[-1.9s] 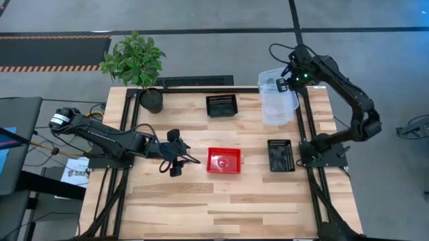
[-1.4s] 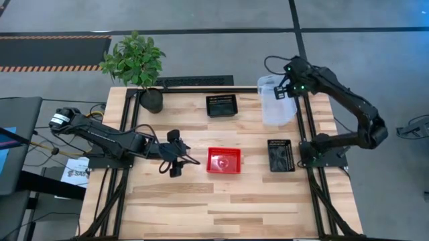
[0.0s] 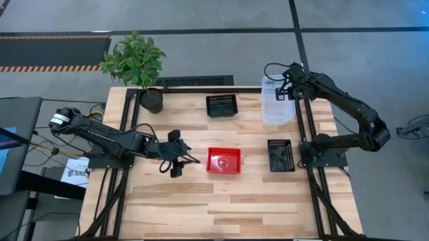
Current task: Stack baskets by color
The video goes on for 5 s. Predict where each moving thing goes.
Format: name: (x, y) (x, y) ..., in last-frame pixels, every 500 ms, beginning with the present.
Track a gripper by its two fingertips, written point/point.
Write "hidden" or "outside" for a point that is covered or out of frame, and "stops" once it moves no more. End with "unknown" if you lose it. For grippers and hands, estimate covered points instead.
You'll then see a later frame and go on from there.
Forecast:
black plastic basket: (281, 155) (281, 155) (281, 155) (281, 155) (281, 155) (281, 155) (280, 153) (269, 148) (244, 133) (219, 114) (220, 102)
robot's right gripper: (290, 95)/(291, 95) (287, 95)/(293, 94) (277, 90)/(285, 89) (272, 133)/(278, 130) (270, 151)/(276, 149) (265, 153)/(271, 152) (266, 156)/(271, 154) (259, 153)/(260, 152) (240, 142)/(240, 142) (218, 122)/(218, 122) (218, 108)/(218, 108)

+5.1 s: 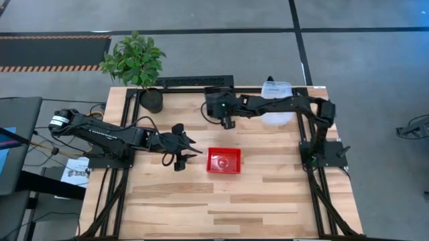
black plastic basket: (220, 99) (221, 100) (221, 101) (223, 102) (223, 102) (224, 101) (224, 99) (224, 98) (225, 99) (226, 101) (227, 104)

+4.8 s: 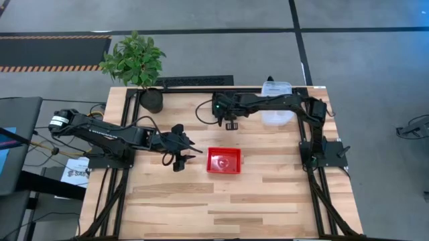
robot's left gripper: (195, 144)/(196, 156) (195, 144)/(196, 155) (195, 144)/(195, 156) (195, 144)/(195, 155) (195, 144)/(195, 156) (191, 124)/(193, 137) (177, 114)/(180, 125) (165, 122)/(168, 131) (167, 129)/(168, 139) (168, 134)/(168, 144) (168, 133)/(168, 143)
robot's right gripper: (227, 113)/(226, 108) (218, 110)/(219, 102) (214, 105)/(214, 105) (213, 109)/(213, 108) (212, 108)/(213, 108) (229, 105)/(229, 105) (244, 127)/(244, 127) (249, 135)/(249, 135) (256, 138)/(256, 138) (265, 141)/(265, 141) (268, 140)/(268, 138)

